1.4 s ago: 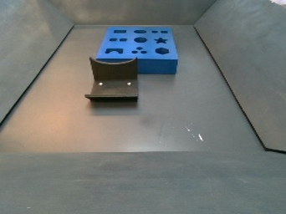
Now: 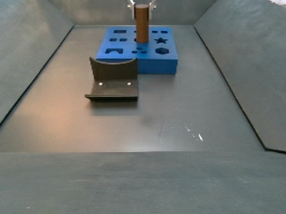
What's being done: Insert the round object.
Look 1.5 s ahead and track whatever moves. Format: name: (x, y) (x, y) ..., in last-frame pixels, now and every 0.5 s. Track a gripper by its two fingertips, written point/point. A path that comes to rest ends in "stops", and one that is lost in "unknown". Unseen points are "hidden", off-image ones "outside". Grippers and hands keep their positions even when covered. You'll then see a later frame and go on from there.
brown cylinder: (142, 24) (140, 27) (139, 32) (139, 35)
robot gripper: (134, 19)/(150, 19) (132, 23)/(148, 24) (131, 28)/(147, 29) (132, 31)/(147, 32)

